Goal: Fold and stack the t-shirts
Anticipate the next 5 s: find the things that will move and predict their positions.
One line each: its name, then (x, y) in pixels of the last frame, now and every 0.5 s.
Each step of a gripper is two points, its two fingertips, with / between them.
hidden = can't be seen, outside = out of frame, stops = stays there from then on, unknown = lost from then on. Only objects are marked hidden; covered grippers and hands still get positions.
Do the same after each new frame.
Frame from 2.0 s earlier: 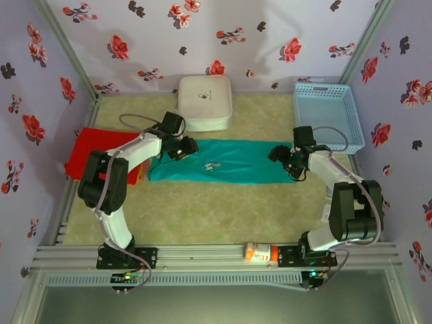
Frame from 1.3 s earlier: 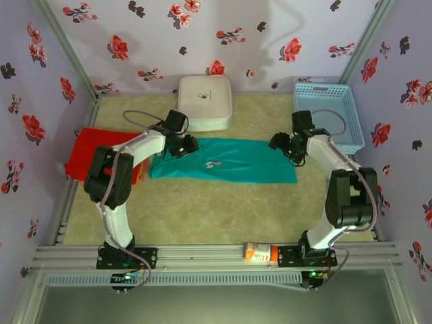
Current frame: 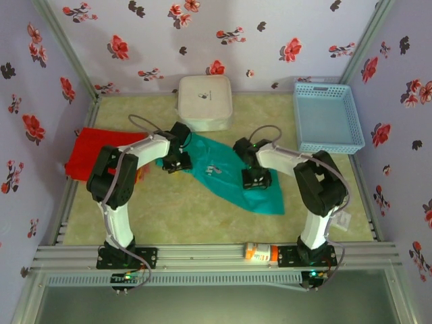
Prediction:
teal t-shirt: (225, 173) (215, 188) (222, 193) (230, 189) (240, 178) (250, 168) (253, 164) stops
robot's left gripper: (163, 163)/(172, 165) (169, 160)/(177, 162) (206, 153)/(213, 156) (181, 141)/(190, 144) (162, 168)/(173, 171) (170, 175)/(181, 178) (191, 185)/(202, 189) (199, 187)/(210, 191) (201, 193)/(211, 196) (205, 194)/(208, 195) (217, 197)/(220, 197)
robot's right gripper: (250, 187)/(261, 185) (201, 214)/(213, 212) (227, 175)/(243, 175) (237, 160)/(251, 162) (248, 150)/(260, 154) (259, 126)/(271, 130) (253, 123)/(271, 127) (260, 136)/(279, 143) (261, 195)/(277, 202) (262, 209)/(274, 216) (269, 212)/(280, 220)

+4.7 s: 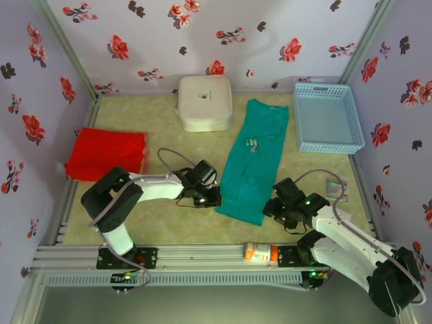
teal t-shirt: (255, 163) (256, 163) (257, 163) (258, 163) (258, 163) (258, 163) (257, 165) (258, 161) (259, 153) (259, 149) (259, 147)
robot's left gripper: (210, 195)/(211, 195) (217, 196)/(223, 198) (216, 197)/(221, 198) (215, 197)/(221, 199) (215, 197)/(220, 199) (216, 199)/(217, 199) (217, 202)/(217, 202) (225, 190)/(225, 190) (223, 163)/(223, 163) (225, 148)/(225, 148) (229, 139)/(229, 139)
robot's right gripper: (267, 211)/(279, 218) (266, 213)/(277, 220) (267, 216)/(274, 221) (267, 216)/(273, 220) (264, 216)/(270, 220) (264, 217)/(266, 219) (265, 217)/(265, 217) (276, 203)/(276, 203) (283, 184)/(283, 184) (284, 162)/(284, 162) (283, 151)/(283, 151)

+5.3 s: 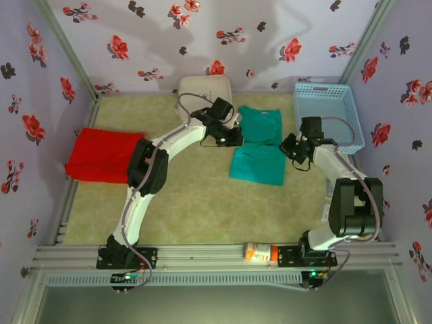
teal t-shirt: (259, 146) (259, 146) (259, 146) (259, 146) (259, 146) (259, 145) (259, 144) (256, 150) (250, 163) (250, 174) (250, 176)
robot's left gripper: (229, 139)/(229, 139) (220, 137)/(227, 139) (210, 156)/(220, 159) (219, 166)/(228, 168) (218, 166)/(227, 168) (218, 166)/(227, 168) (222, 167)/(225, 168) (222, 167)/(222, 167) (217, 190)/(217, 190) (218, 198)/(226, 198) (214, 202)/(223, 202)
robot's right gripper: (283, 148)/(283, 148) (275, 140)/(286, 151) (278, 162)/(290, 173) (275, 179)/(283, 185) (279, 182)/(282, 185) (279, 174)/(279, 174) (279, 174)/(279, 174) (279, 175)/(279, 175) (276, 197)/(276, 197) (278, 207)/(278, 207) (279, 207)/(279, 207)

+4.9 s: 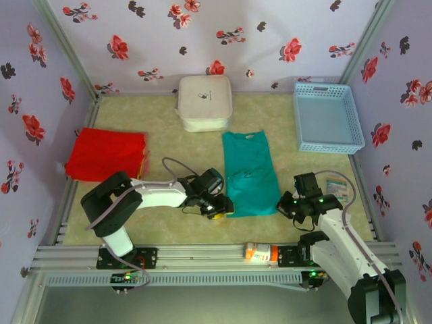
teal t-shirt: (250, 176) (251, 176) (252, 176) (254, 177) (250, 175) (248, 171) (246, 170) (246, 167) (245, 163) (245, 161) (246, 159)
robot's left gripper: (215, 202)/(224, 202) (215, 202)/(224, 202) (222, 202)/(224, 202) (221, 196)/(221, 196) (217, 183)/(217, 183) (212, 165)/(212, 165) (210, 155)/(210, 155) (212, 144)/(212, 144) (214, 139)/(214, 139) (212, 130)/(221, 131) (204, 133)/(216, 134)
robot's right gripper: (278, 207)/(278, 207) (279, 208)/(279, 208) (279, 208)/(279, 208) (282, 206)/(282, 206) (285, 191)/(285, 191) (282, 178)/(282, 178) (278, 164)/(278, 164) (278, 155)/(278, 155) (275, 147)/(275, 147) (271, 137)/(278, 144) (267, 142)/(279, 153)

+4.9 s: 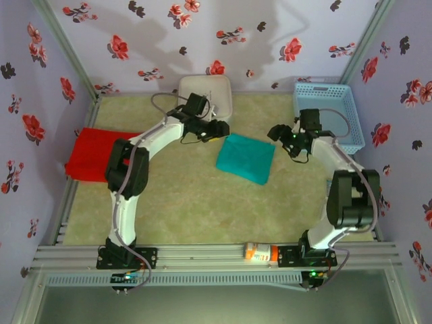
teal t-shirt: (246, 159) (245, 159) (244, 160) (240, 168) (240, 177) (240, 177) (240, 176) stops
robot's left gripper: (205, 130)/(217, 132) (224, 136)/(235, 137) (223, 148)/(232, 148) (217, 158)/(226, 157) (217, 156)/(227, 155) (214, 145)/(224, 144) (210, 139)/(220, 138) (207, 154)/(217, 152) (202, 153)/(212, 150) (211, 179)/(221, 178) (207, 173)/(219, 173)
robot's right gripper: (270, 136)/(282, 146) (253, 145)/(263, 157) (248, 154)/(255, 167) (252, 164)/(261, 176) (255, 156)/(266, 168) (248, 144)/(256, 156) (246, 143)/(254, 155) (245, 144)/(253, 155) (244, 146)/(253, 157) (241, 145)/(251, 156) (242, 152)/(252, 163)

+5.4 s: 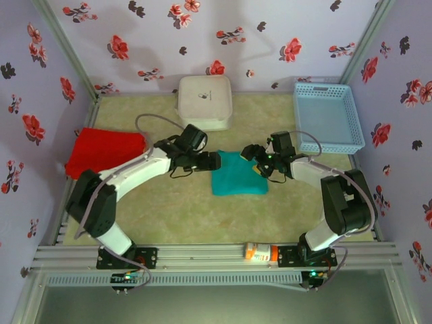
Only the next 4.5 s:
teal t-shirt: (239, 173) (240, 173) (240, 173) (241, 173) (240, 172) (213, 169) (164, 162) (134, 148) (125, 146) (123, 146)
robot's left gripper: (185, 154)/(203, 159) (195, 162)/(209, 166) (201, 165)/(213, 168) (206, 165)/(214, 167) (208, 165)/(208, 165) (182, 154)/(183, 155) (134, 144)/(135, 144) (99, 135)/(100, 136) (92, 132)/(93, 132) (75, 135)/(76, 135)
robot's right gripper: (243, 155)/(253, 166) (243, 155)/(254, 166) (243, 155)/(254, 166) (244, 156)/(255, 167) (250, 150)/(260, 161) (254, 152)/(264, 163) (254, 154)/(264, 166) (254, 154)/(264, 166) (254, 151)/(264, 163) (252, 155)/(263, 167)

